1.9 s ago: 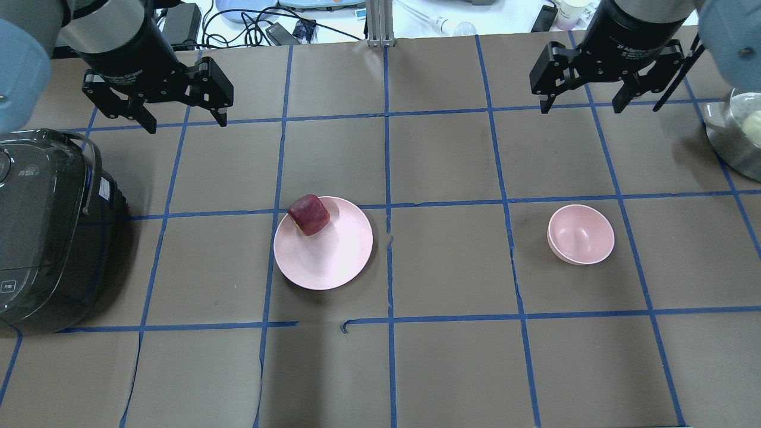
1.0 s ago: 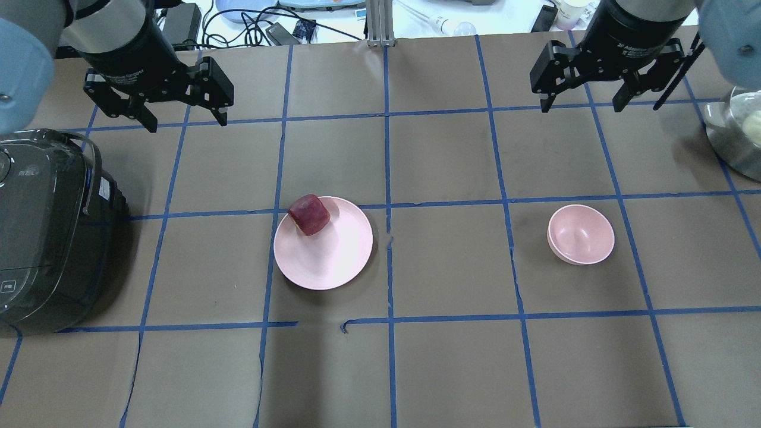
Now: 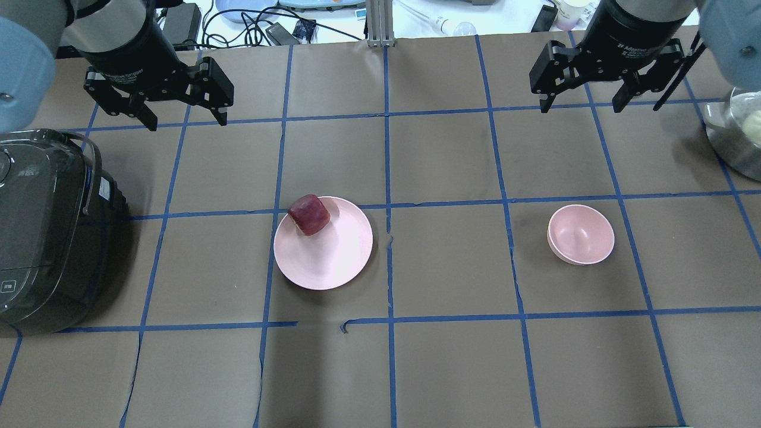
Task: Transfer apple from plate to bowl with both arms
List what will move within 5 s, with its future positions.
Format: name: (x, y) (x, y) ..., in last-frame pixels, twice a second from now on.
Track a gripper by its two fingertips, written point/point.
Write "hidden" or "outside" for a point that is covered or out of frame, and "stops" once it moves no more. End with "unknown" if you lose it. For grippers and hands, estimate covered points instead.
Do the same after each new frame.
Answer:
red apple: (309, 215) (309, 215) (309, 215) (309, 215) (309, 215) (309, 215) (310, 215) (311, 216) (315, 217) (328, 206) (322, 175)
robot's left gripper: (166, 125)/(228, 120) (168, 125)/(229, 121) (187, 132)/(246, 124) (233, 164)/(281, 145) (266, 193)/(305, 172) (284, 205)/(321, 183) (295, 218)/(330, 196) (298, 224)/(332, 203) (302, 224)/(332, 206) (322, 209)/(352, 195) (328, 175)/(364, 167)
robot's right gripper: (547, 104)/(614, 106) (548, 105)/(614, 107) (548, 107)/(614, 108) (547, 108)/(613, 109) (546, 107)/(612, 108) (547, 106)/(613, 107) (547, 107)/(613, 108) (548, 108)/(614, 108) (548, 108)/(614, 109) (549, 109)/(615, 110) (547, 156)/(606, 153)

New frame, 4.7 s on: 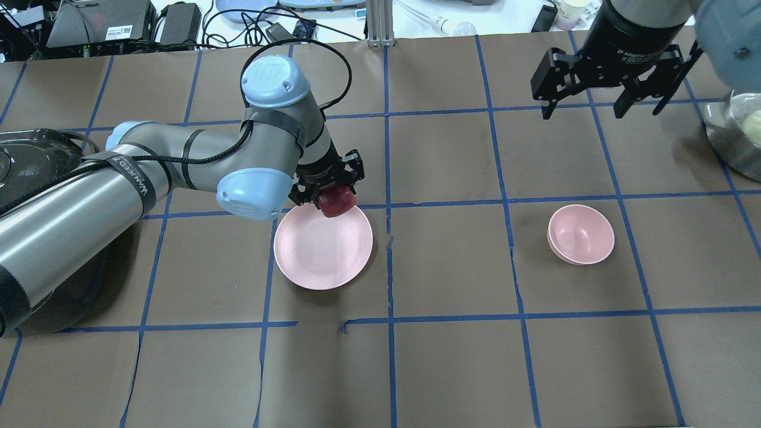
red apple: (335, 199) (315, 163) (295, 155) (276, 151) (276, 151) (276, 151) (277, 151) (281, 151) (286, 152) (307, 159) (393, 191)
small pink bowl: (580, 234) (580, 234) (580, 234) (580, 234) (545, 227) (509, 219) (479, 214) (469, 219) (459, 224) (451, 228) (451, 228)
robot's left gripper: (328, 196)/(360, 185) (314, 163)/(351, 158) (267, 151)/(306, 150) (267, 151)/(306, 150) (268, 151)/(306, 150) (267, 151)/(306, 150) (267, 152)/(305, 151) (266, 151)/(304, 150) (271, 153)/(309, 150) (336, 156)/(372, 144) (413, 194)/(447, 180)
robot's right gripper: (549, 118)/(614, 118) (549, 176)/(604, 174) (587, 215)/(632, 216) (592, 237)/(620, 238) (599, 235)/(602, 235) (547, 211)/(550, 211) (490, 220)/(492, 221) (477, 223)/(490, 225) (490, 180)/(539, 182) (517, 114)/(578, 115) (524, 87)/(590, 87)

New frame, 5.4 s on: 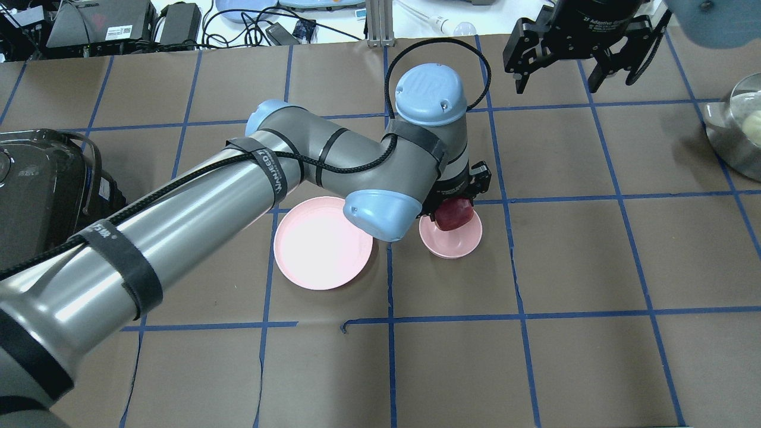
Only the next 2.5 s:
robot's left gripper: (437, 214)/(470, 201) (442, 231)/(474, 219) (434, 230)/(478, 216) (371, 187)/(420, 179) (236, 144)/(292, 139) (182, 126)/(242, 121)

